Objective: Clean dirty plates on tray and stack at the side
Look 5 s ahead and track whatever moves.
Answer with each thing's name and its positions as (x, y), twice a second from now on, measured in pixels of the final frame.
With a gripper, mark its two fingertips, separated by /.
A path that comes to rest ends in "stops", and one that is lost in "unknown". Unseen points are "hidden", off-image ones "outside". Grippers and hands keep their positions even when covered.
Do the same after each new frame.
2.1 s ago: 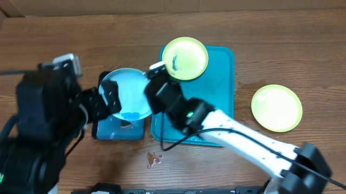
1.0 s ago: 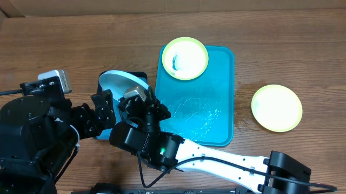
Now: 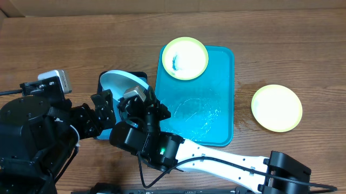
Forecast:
light blue plate: (124, 90) (123, 89) (127, 84) (173, 71) (278, 76) (276, 108) stops
yellow plate: (185, 58) (185, 58) (185, 58) (185, 58) (185, 58) (185, 58) (185, 58) (186, 61) (188, 69) (189, 88) (190, 103)
robot's left gripper: (73, 102)/(110, 93) (73, 102)/(110, 92) (73, 101)/(110, 92) (73, 101)/(110, 92) (73, 101)/(110, 91) (73, 99)/(110, 90) (74, 98)/(111, 88) (77, 95)/(113, 85) (83, 95)/(118, 86) (76, 99)/(113, 90) (90, 104)/(122, 96)
robot's right gripper: (153, 89)/(153, 89) (150, 88)/(150, 88) (156, 87)/(157, 87) (204, 67)/(204, 67) (304, 108)/(304, 108) (286, 103)/(294, 113) (221, 44)/(239, 46) (200, 56)/(218, 56) (211, 66)/(211, 66) (230, 80)/(230, 80) (211, 101)/(217, 102)

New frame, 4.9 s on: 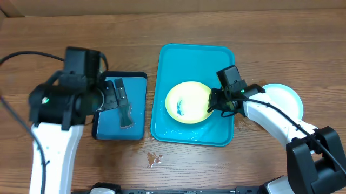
yellow plate: (190, 102) (189, 104) (187, 105) (187, 106) (187, 106) (187, 106) (186, 108) stops
dark green sponge: (125, 115) (126, 115) (127, 115) (127, 115) (128, 112) (127, 94) (152, 81) (168, 89) (168, 103) (187, 109) (178, 114)
robot's left gripper: (87, 102)/(121, 94) (97, 108)/(125, 100) (121, 119)/(127, 117) (126, 109)/(127, 109) (127, 107)/(127, 107) (124, 100)/(124, 100) (152, 77)/(152, 77) (190, 103)/(190, 103) (167, 105)/(167, 105) (190, 110)/(191, 110) (180, 123)/(181, 123)
robot's right gripper: (214, 102)/(215, 102) (214, 100)/(222, 100) (218, 102)/(227, 102) (219, 102)/(228, 102) (225, 100)/(239, 103) (210, 103)/(222, 105) (209, 111)/(209, 111) stops

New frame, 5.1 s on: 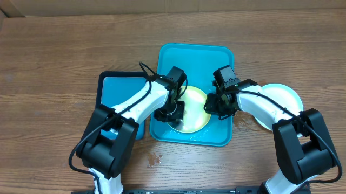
dark green sponge: (175, 115) (170, 107) (198, 114) (178, 116) (168, 98) (194, 98) (196, 105) (178, 103) (159, 102) (136, 95) (127, 114)
robot's left gripper: (172, 120)/(172, 120) (169, 109)/(169, 109) (202, 118)/(202, 118) (176, 119)/(176, 119) (162, 96)/(162, 96) (196, 96)/(196, 96) (199, 107)/(199, 107) (169, 103)/(169, 103) (161, 103)/(161, 103) (125, 92)/(126, 92) (119, 116)/(125, 115)

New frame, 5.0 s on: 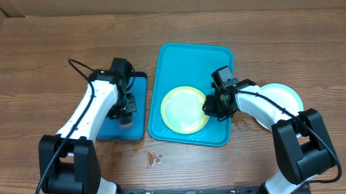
yellow plate: (185, 110) (160, 84) (131, 89) (117, 98) (117, 100) (117, 99) (122, 93) (215, 45) (278, 93) (277, 108) (277, 108)
robot's left gripper: (119, 116)/(125, 114) (100, 93)/(117, 87) (75, 109)/(106, 102) (71, 113)/(108, 105) stops
robot's right gripper: (209, 114)/(210, 114) (190, 83)/(190, 83) (155, 90)/(155, 90) (147, 98)/(147, 98) (147, 100)/(147, 100) (147, 99)/(148, 99) (152, 96)/(152, 96) (238, 53)/(238, 54) (294, 115)/(295, 117) (276, 106)/(287, 119) (244, 124)/(265, 122)

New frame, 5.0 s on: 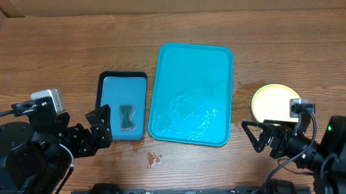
robot's left gripper: (71, 115)/(108, 107) (72, 116)/(108, 108) (72, 116)/(108, 108) (72, 116)/(108, 108) (72, 116)/(108, 108) (66, 92)/(105, 89) (90, 101)/(124, 106) (101, 106)/(132, 111) (108, 112)/(135, 116) stops
robot's right gripper: (243, 124)/(264, 122) (244, 114)/(272, 98) (235, 121)/(259, 108) stops

